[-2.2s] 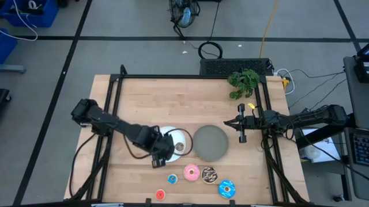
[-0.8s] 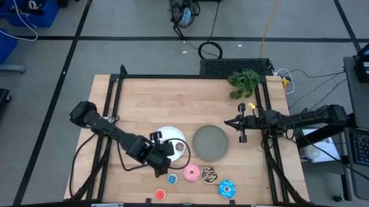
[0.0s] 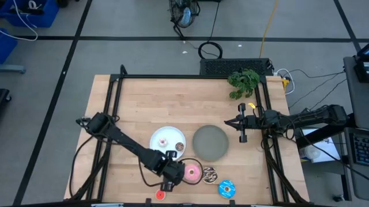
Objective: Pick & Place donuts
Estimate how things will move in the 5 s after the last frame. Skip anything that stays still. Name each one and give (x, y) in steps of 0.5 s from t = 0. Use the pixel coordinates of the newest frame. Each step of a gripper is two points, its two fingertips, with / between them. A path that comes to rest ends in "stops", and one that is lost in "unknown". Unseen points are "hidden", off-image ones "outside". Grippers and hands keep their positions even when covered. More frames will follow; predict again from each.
robot's left gripper: (176, 172)/(176, 177) (174, 172)/(172, 180) (174, 172)/(173, 180) (175, 173)/(174, 180) (174, 176)/(174, 177) (169, 161)/(169, 161) (170, 136)/(170, 137) (171, 131)/(171, 132) (173, 134)/(173, 135) (173, 132)/(174, 139) (174, 128)/(175, 138)

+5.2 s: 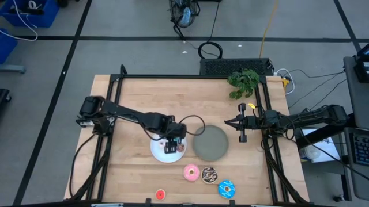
robot's left gripper: (176, 132)/(177, 142) (177, 152)/(177, 164) (168, 168)/(166, 181) (169, 168)/(168, 181) (172, 179)/(169, 191) (172, 178)/(170, 190) (167, 180)/(166, 193) (165, 185)/(164, 197) (162, 185)/(161, 197) stops

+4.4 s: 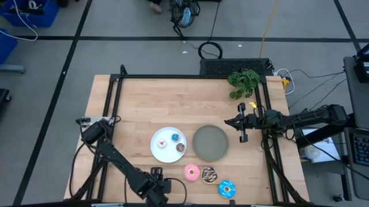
robot's left gripper: (163, 185)/(162, 197) (163, 188)/(162, 199) (162, 192)/(162, 196) (165, 193)/(165, 193) (161, 167)/(161, 168) (167, 153)/(167, 154) (165, 152)/(165, 154) (166, 153)/(166, 157) (170, 148)/(169, 157) (171, 151)/(171, 153) (172, 147)/(171, 155)

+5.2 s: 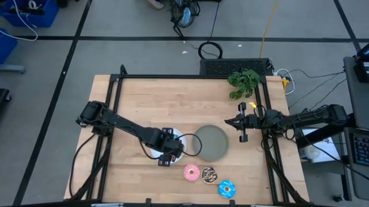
robot's left gripper: (172, 143)/(171, 155) (171, 143)/(172, 154) (165, 140)/(169, 152) (162, 143)/(166, 155) (163, 143)/(167, 154) (167, 142)/(172, 153) (167, 141)/(172, 153) (167, 142)/(171, 154) (152, 132)/(155, 146) (157, 118)/(157, 119) (150, 111)/(150, 111)
robot's right gripper: (225, 120)/(225, 120) (223, 137)/(223, 137) (197, 146)/(197, 146) (178, 154)/(178, 154) (176, 154)/(176, 154) (174, 152)/(174, 152) (174, 153)/(174, 153) (174, 154)/(174, 154) (198, 146)/(198, 146) (215, 137)/(215, 137) (217, 136)/(217, 136)

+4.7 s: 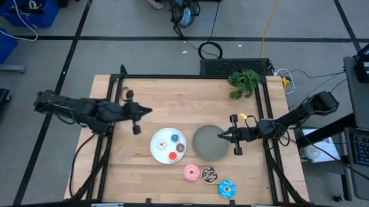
robot's left gripper: (154, 110)/(155, 110) (148, 113)/(148, 113) (148, 116)/(148, 116) (147, 113)/(148, 113) stops
robot's right gripper: (217, 136)/(217, 136) (217, 136)/(217, 136) (217, 136)/(217, 136) (211, 137)/(211, 137) (211, 151)/(211, 151) (222, 184)/(222, 184) (224, 186)/(225, 183) (224, 189)/(225, 180) (226, 189)/(228, 179) (230, 189)/(231, 179) (229, 187)/(229, 185)

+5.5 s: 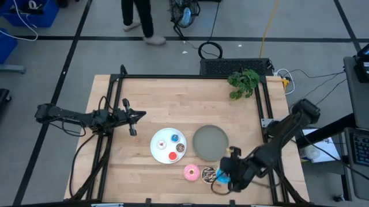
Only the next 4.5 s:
large blue donut: (224, 175) (216, 151) (209, 128) (208, 133) (207, 136) stops
robot's right gripper: (223, 172)/(223, 171) (214, 143)/(214, 143) (210, 125)/(210, 124) (210, 133)/(210, 132) (209, 133)/(209, 133) (208, 136)/(208, 136) (211, 137)/(211, 135) (209, 138)/(210, 133) (209, 138)/(210, 131) (212, 134)/(214, 128)

